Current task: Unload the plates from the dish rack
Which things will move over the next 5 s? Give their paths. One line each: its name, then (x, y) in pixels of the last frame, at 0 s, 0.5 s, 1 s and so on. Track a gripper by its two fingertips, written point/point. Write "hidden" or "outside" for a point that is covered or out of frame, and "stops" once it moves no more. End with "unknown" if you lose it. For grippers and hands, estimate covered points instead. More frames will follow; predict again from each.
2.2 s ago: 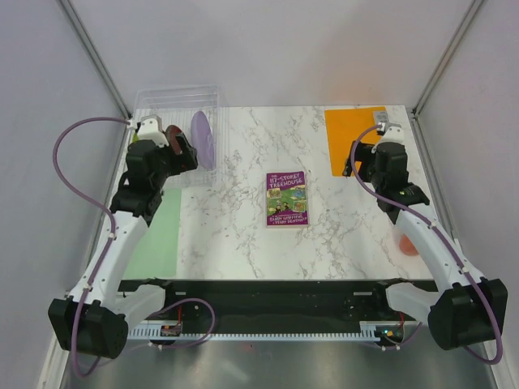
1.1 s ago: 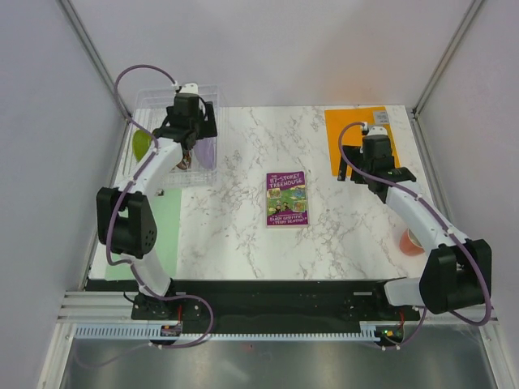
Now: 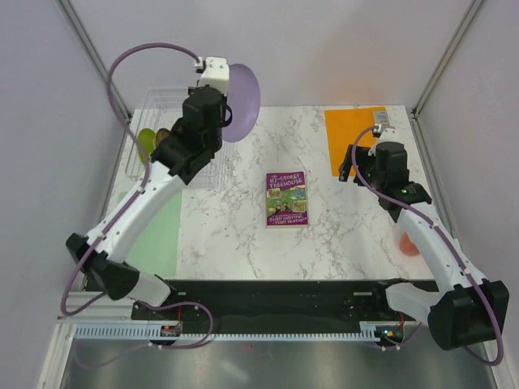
large purple plate: (236, 103) (270, 165) (287, 174) (305, 181) (346, 189) (347, 193) (345, 197) stops
robot's left gripper: (209, 98)/(209, 98) (247, 163)/(247, 163) (260, 166)/(260, 166) (249, 180)/(271, 179) (212, 181)/(238, 176) (191, 176)/(218, 169) (189, 178)/(216, 171) (171, 161)/(194, 152) (167, 146)/(187, 140) (173, 142)/(173, 142) (171, 137)/(171, 137)
robot's right gripper: (341, 168)/(368, 171) (316, 167)/(335, 169) (309, 176)/(326, 180) (336, 182)/(336, 182) (371, 200)/(371, 200) (373, 203)/(373, 203) (358, 200)/(379, 211) (364, 179)/(389, 189) (356, 183)/(380, 192) stops

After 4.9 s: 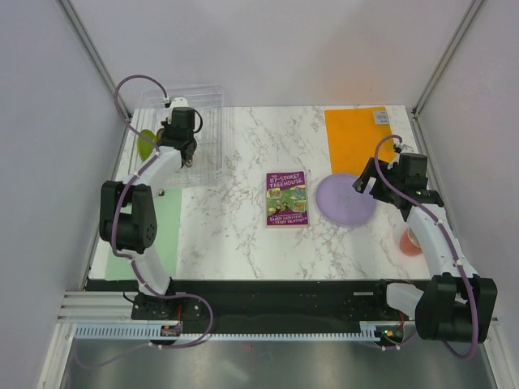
red floral plate: (182, 144) hidden (217, 139) (247, 166) (276, 178) (310, 175) (351, 186) (345, 197) (341, 198) stops
robot's left gripper: (172, 140)/(172, 140) (163, 119)/(163, 119) (213, 146)/(213, 146) (241, 170)/(241, 170) (245, 180)/(245, 180) (223, 182)/(243, 177) (194, 179)/(219, 174) (190, 184)/(215, 178) (189, 185)/(214, 179) (154, 159)/(181, 148) (152, 151)/(173, 144)
robot's right gripper: (355, 184)/(378, 192) (355, 183)/(378, 191) (327, 174)/(345, 177) (289, 183)/(303, 184) (282, 188)/(282, 188) (337, 175)/(337, 175) (368, 195)/(368, 195) (358, 205)/(359, 205) (350, 193)/(367, 205) (353, 185)/(373, 195) (349, 188)/(368, 197)

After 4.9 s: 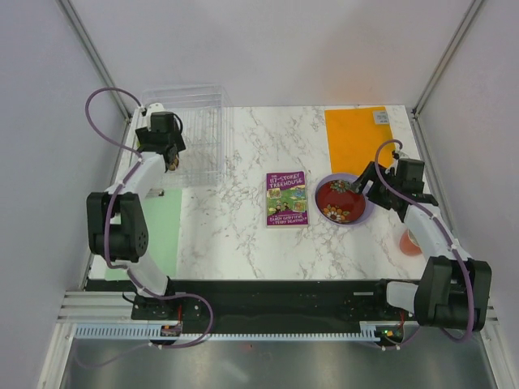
yellow patterned plate with brown rim: (166, 149) (168, 148) hidden (182, 126) (232, 158) (257, 170) (267, 186) (327, 165) (347, 189) (342, 198) (343, 201)
robot's left gripper: (152, 150)/(173, 143) (158, 148)/(158, 148) (151, 138)/(151, 138) (160, 126)/(160, 126) (220, 170)/(220, 170) (241, 172)/(241, 172) (251, 188)/(251, 188) (226, 195)/(248, 190) (204, 193)/(229, 188) (199, 195)/(225, 191) (196, 197)/(222, 192)
robot's right gripper: (350, 187)/(368, 197) (347, 190)/(365, 199) (348, 191)/(365, 200) (347, 178)/(365, 184) (300, 178)/(313, 178) (283, 183)/(296, 184) (280, 184)/(281, 184) (342, 168)/(342, 168) (362, 192)/(362, 192) (356, 201)/(356, 201) (348, 196)/(359, 206)

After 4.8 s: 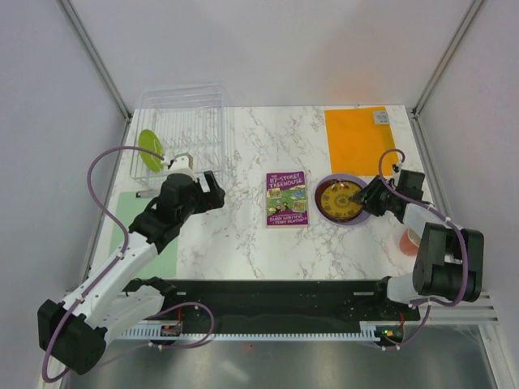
lime green plate: (151, 150) (151, 150) hidden hidden (151, 150) (151, 149) (156, 128) (191, 132) (239, 161) (264, 180) (309, 179)
robot's left gripper: (197, 196)/(223, 192) (193, 197)/(220, 192) (153, 161)/(181, 151) (133, 159)/(156, 149) (139, 153)/(153, 147) (141, 150)/(141, 150) (133, 129)/(133, 129) (175, 133)/(175, 133) (229, 180)/(229, 180) (248, 183)/(248, 183) (226, 191)/(247, 186)
robot's right gripper: (350, 198)/(357, 204) (349, 194)/(367, 206) (358, 174)/(379, 183) (350, 179)/(370, 189) (347, 181)/(365, 190) (347, 181)/(364, 190) (346, 183)/(363, 192) (326, 173)/(345, 175) (295, 178)/(310, 178) (282, 186)/(285, 185) (323, 178)/(323, 178)

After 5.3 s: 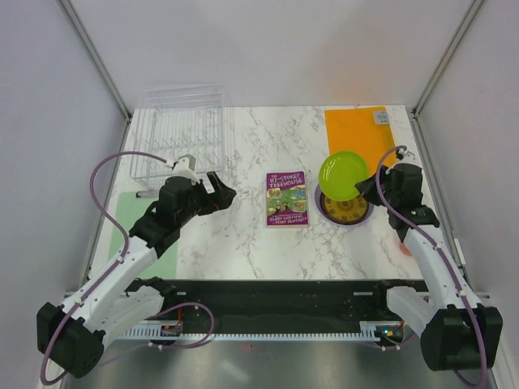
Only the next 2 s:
lime green plate: (343, 176) (345, 197) (344, 200) stops
robot's left gripper: (211, 197)/(234, 191) (199, 200)/(224, 194) (199, 200)/(224, 194) (197, 200)/(223, 194) (174, 198)/(202, 194)
robot's right gripper: (358, 185)/(358, 185) (359, 206)/(359, 206) (353, 204)/(361, 210) (346, 201)/(365, 212) (361, 176)/(386, 183)

